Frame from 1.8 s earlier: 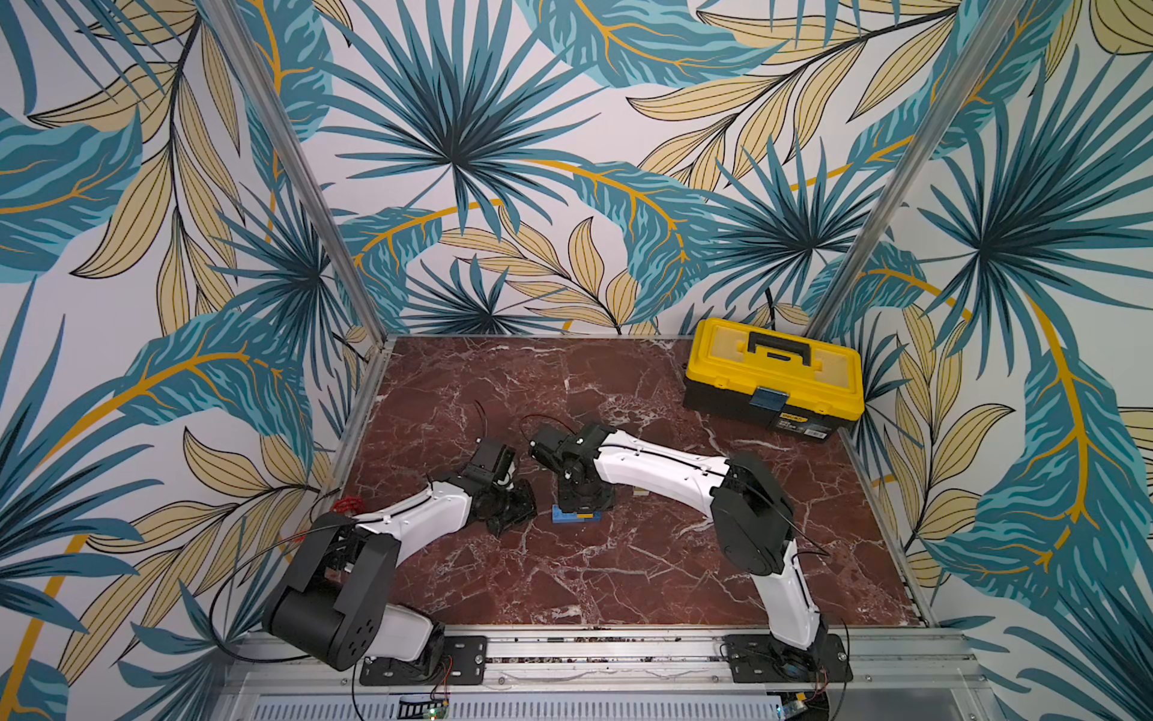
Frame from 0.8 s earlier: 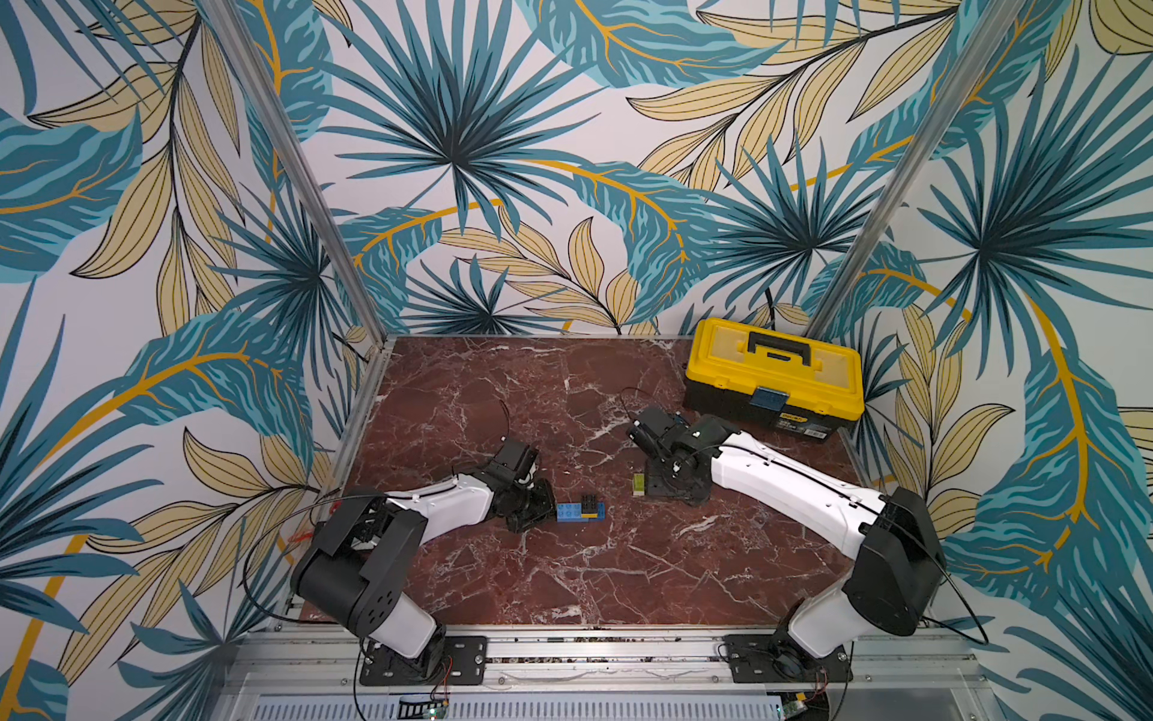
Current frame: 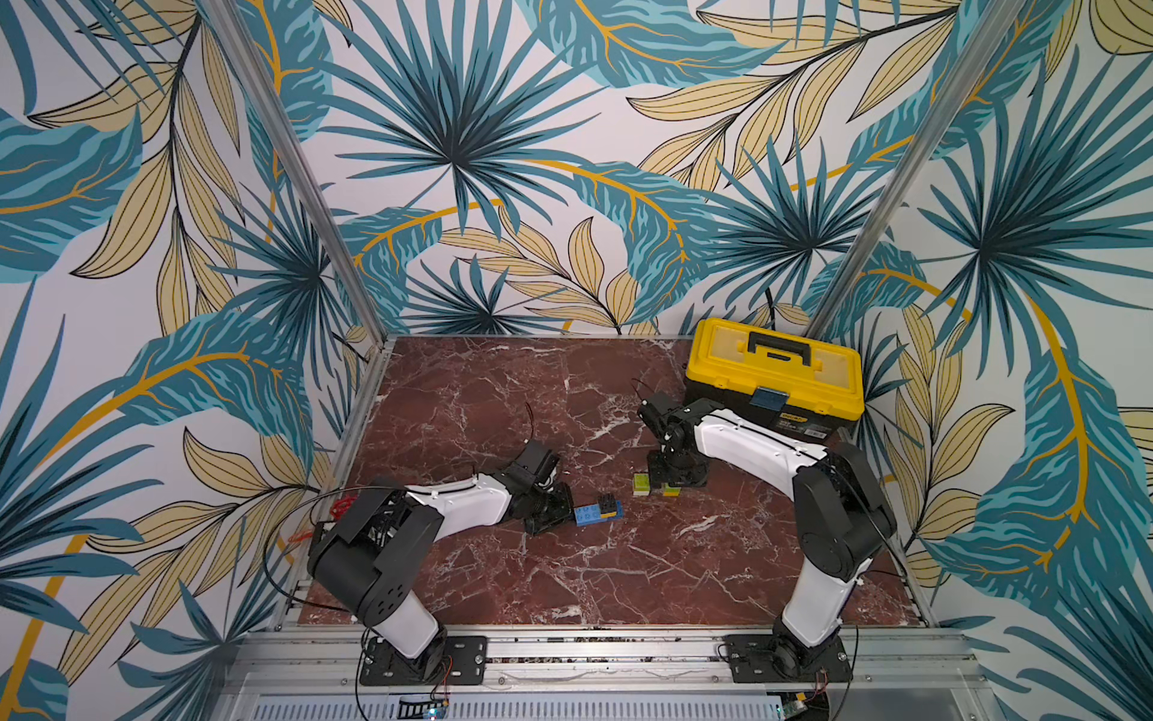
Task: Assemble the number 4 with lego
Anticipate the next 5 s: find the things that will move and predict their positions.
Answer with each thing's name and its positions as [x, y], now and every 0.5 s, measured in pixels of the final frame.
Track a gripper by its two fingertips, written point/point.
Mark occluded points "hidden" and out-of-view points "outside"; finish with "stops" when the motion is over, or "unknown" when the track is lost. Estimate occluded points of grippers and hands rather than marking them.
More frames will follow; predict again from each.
lime green lego brick: [670, 487] [670, 487] [670, 487] hidden hidden hidden hidden hidden [587, 504] stops
robot's left gripper: [573, 520]/[574, 519] [576, 514]/[577, 514] [569, 516]/[571, 515] [544, 491]/[546, 490] [527, 507]/[530, 506] [528, 513]/[530, 512] stops
robot's right gripper: [657, 485]/[685, 484] [659, 485]/[683, 484] [664, 482]/[678, 481] [658, 470]/[674, 470] [582, 497]/[598, 495] [577, 500]/[593, 498] stops

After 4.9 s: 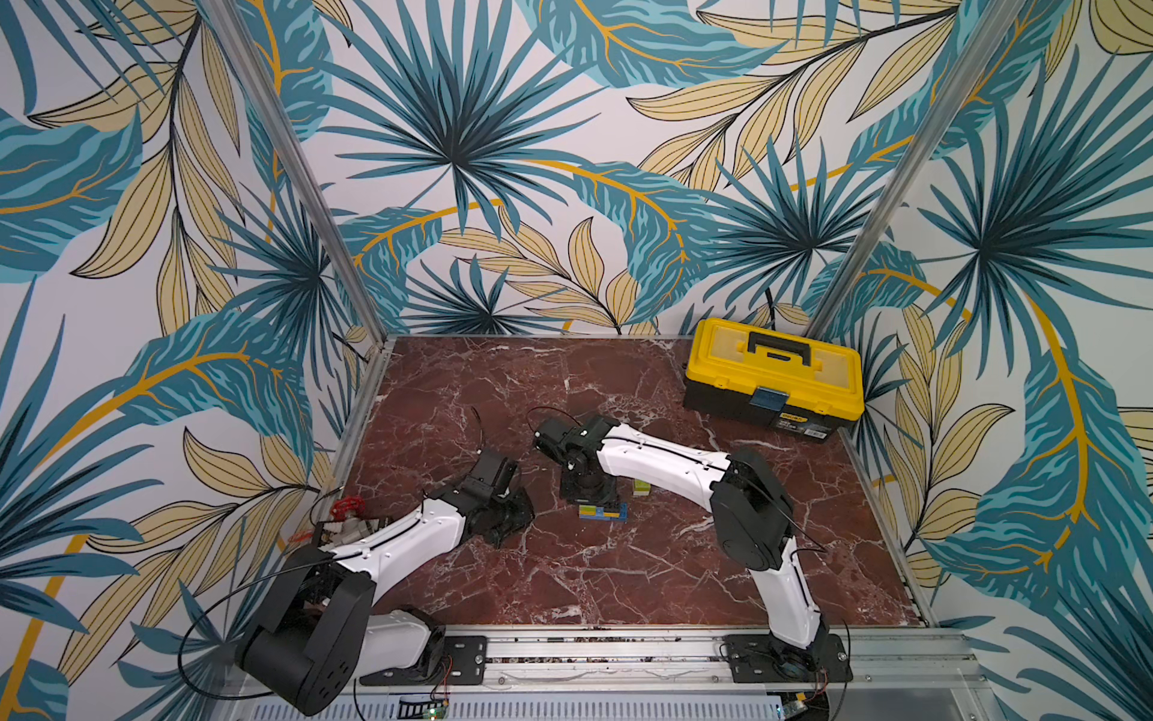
robot's left gripper: [528, 520]/[531, 519] [528, 519]/[532, 516] [568, 527]/[570, 526] [584, 517]/[584, 517] [585, 508]/[586, 508] [585, 505]/[586, 504] [573, 494]/[578, 491] [500, 463]/[518, 454] [508, 484]/[525, 475] [522, 492]/[536, 485] [524, 494]/[538, 487]
robot's right gripper: [581, 504]/[596, 505] [569, 499]/[597, 501] [589, 474]/[605, 475] [604, 481]/[614, 481] [613, 493]/[621, 493] [612, 507]/[620, 507] [604, 498]/[629, 496] [583, 520]/[616, 514] [585, 522]/[616, 517] stops

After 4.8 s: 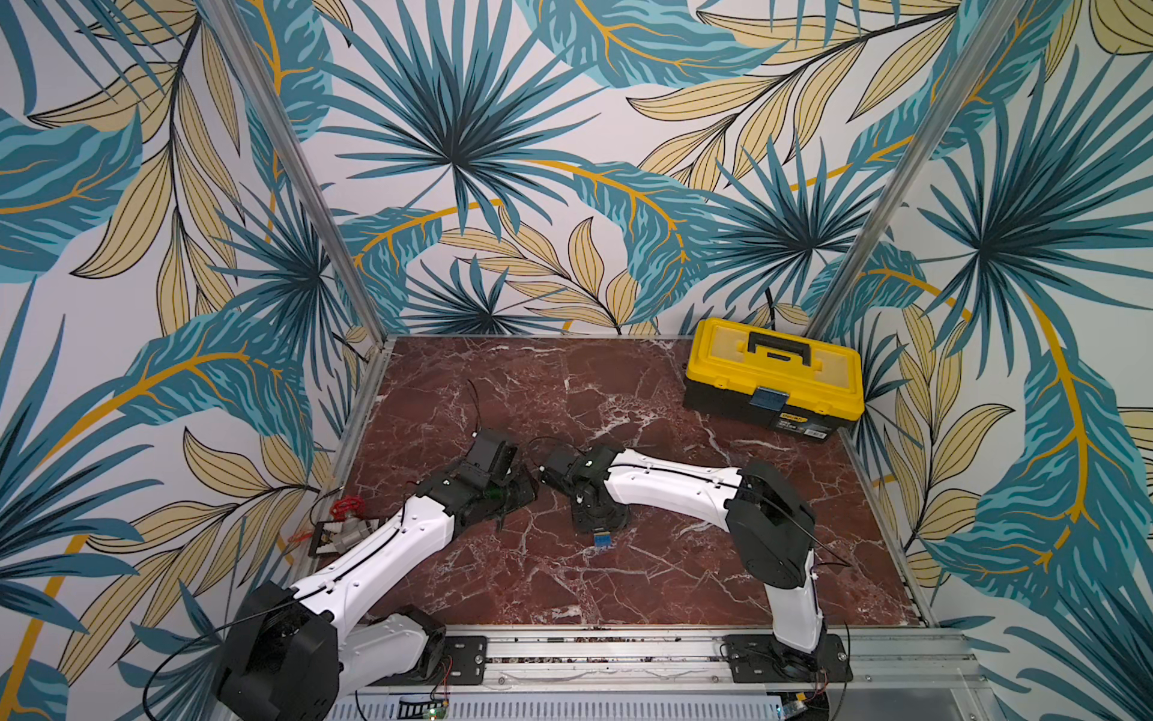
blue, yellow and black lego stack: [600, 523] [601, 523] [602, 523] [603, 523] [603, 523] [605, 499] [619, 479] [643, 470] stops
robot's left gripper: [524, 493]/[538, 486] [525, 494]/[539, 488] [527, 495]/[539, 489] [527, 496]/[539, 490] [527, 496]/[539, 490] [524, 494]/[541, 486] [537, 491]/[548, 485] [558, 497]/[569, 492] stops
robot's right gripper: [592, 525]/[612, 523] [592, 525]/[611, 523] [594, 523]/[610, 521] [595, 524]/[611, 523] [595, 524]/[611, 523] [590, 511]/[606, 508] [629, 459]/[644, 458] [645, 465]/[660, 464] [641, 470]/[656, 469] stops

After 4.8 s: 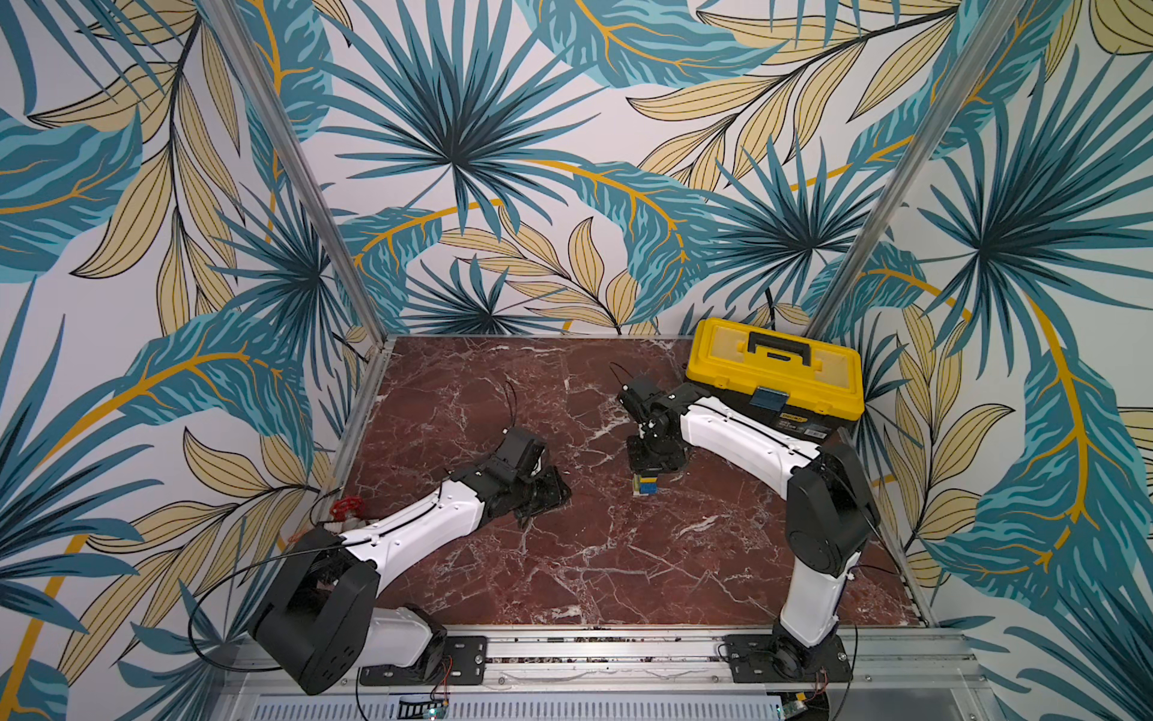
blue, yellow and black lego stack: [647, 472] [645, 472] [644, 473] [643, 475] [643, 476] [643, 476] [632, 481] [612, 490] [600, 499] stops
lime green and white lego brick: [640, 485] [640, 485] [640, 485] [640, 485] hidden hidden hidden [603, 508] [589, 519] stops
robot's left gripper: [560, 498]/[571, 493] [559, 500]/[570, 495] [559, 502]/[570, 497] [559, 502]/[570, 497] [552, 499]/[563, 494] [547, 497]/[557, 492] [532, 495]/[549, 487] [525, 482]/[542, 473] [536, 487]/[549, 479] stops
robot's right gripper: [639, 471]/[654, 470] [638, 471]/[653, 471] [637, 471]/[652, 471] [637, 475]/[652, 474] [637, 481]/[651, 480] [636, 482]/[651, 482] [644, 491]/[659, 490] [603, 497]/[616, 497] [590, 507]/[601, 509] stops

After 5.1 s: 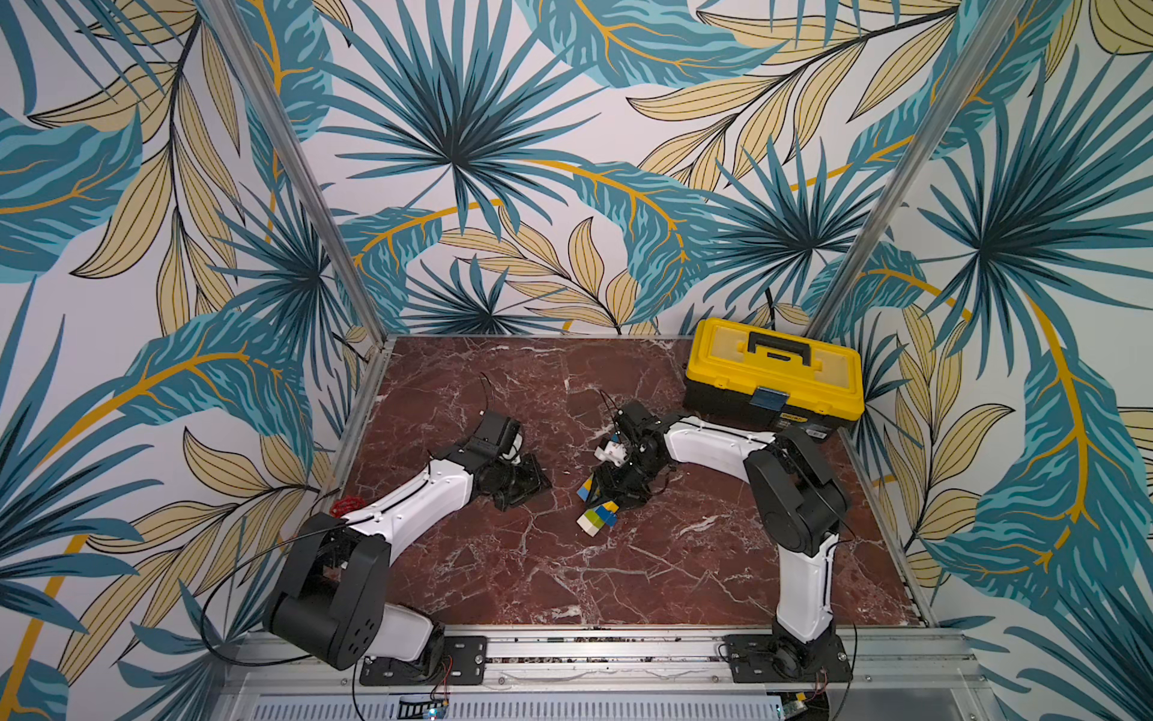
lime green and white lego brick: [591, 521] [589, 527] [591, 527] [600, 523] [618, 516] stops
robot's left gripper: [538, 493]/[551, 485] [542, 495]/[553, 488] [550, 487]/[559, 481] [561, 490]/[571, 485] [573, 494]/[582, 490] [576, 495]/[586, 491] [568, 498]/[581, 494] [433, 390]/[474, 379] [394, 438]/[440, 424] [412, 430]/[458, 422] [417, 426]/[462, 420]
robot's right gripper: [586, 507]/[607, 512] [614, 513]/[646, 513] [602, 536]/[636, 528] [616, 527]/[651, 520] [632, 512]/[666, 508] [640, 493]/[674, 490] [706, 423]/[756, 426] [720, 427]/[776, 435] [782, 455]/[830, 480] [738, 430]/[783, 441] [735, 429]/[779, 439]

